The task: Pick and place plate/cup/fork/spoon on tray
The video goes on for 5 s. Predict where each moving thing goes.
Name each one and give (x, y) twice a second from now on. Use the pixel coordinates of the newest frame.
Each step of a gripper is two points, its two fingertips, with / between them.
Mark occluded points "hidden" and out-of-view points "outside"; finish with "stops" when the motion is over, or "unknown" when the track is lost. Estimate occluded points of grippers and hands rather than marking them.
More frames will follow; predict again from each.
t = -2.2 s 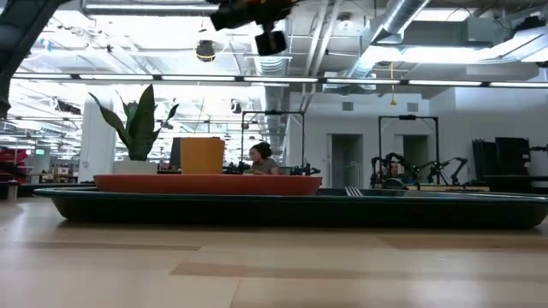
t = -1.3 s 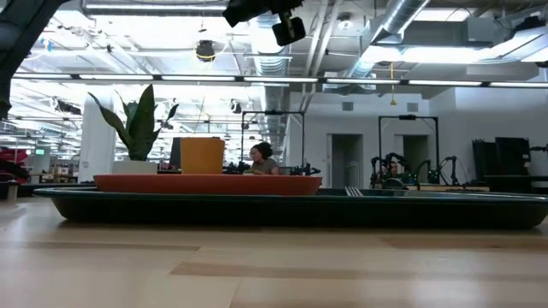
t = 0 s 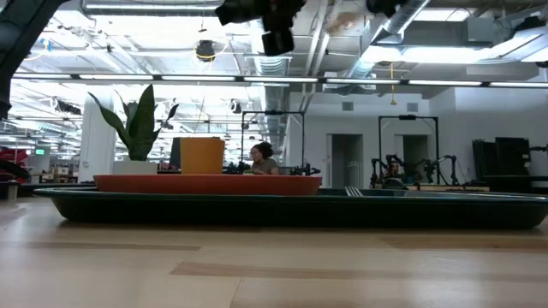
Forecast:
spoon with wooden handle: (351, 17) (408, 119) (427, 174) (413, 179) (411, 187) (404, 193) (399, 196) (396, 196) stops
robot's left gripper: outside (264, 17)/outside outside outside outside outside outside outside outside outside outside
robot's right gripper: (372, 3)/(372, 3) (399, 101)/(399, 101) (403, 155)/(403, 155) (390, 162)/(390, 162) (389, 178)/(388, 179) (395, 190)/(394, 192) (396, 202)/(390, 207) (387, 188)/(377, 195) (385, 177)/(381, 184) (402, 188)/(400, 197) (396, 156)/(395, 167)

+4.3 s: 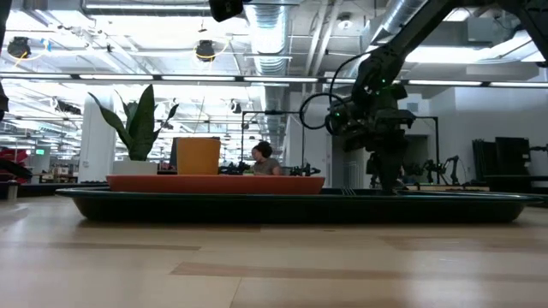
robot's left gripper: outside outside outside outside (166, 4)/outside (139, 48)/(133, 25) (143, 88)/(138, 66) (148, 82)/(144, 61) (147, 85)/(144, 63) (147, 89)/(145, 68) (148, 89)/(146, 70)
robot's right gripper: (392, 183)/(390, 192) (404, 181)/(402, 191) (384, 113)/(383, 125) (391, 36)/(387, 51) (397, 23)/(391, 37) (397, 41)/(391, 54) (404, 61)/(399, 74) outside/(428, 1) (431, 3)/(421, 23) (420, 59)/(415, 73) (418, 97)/(415, 107)

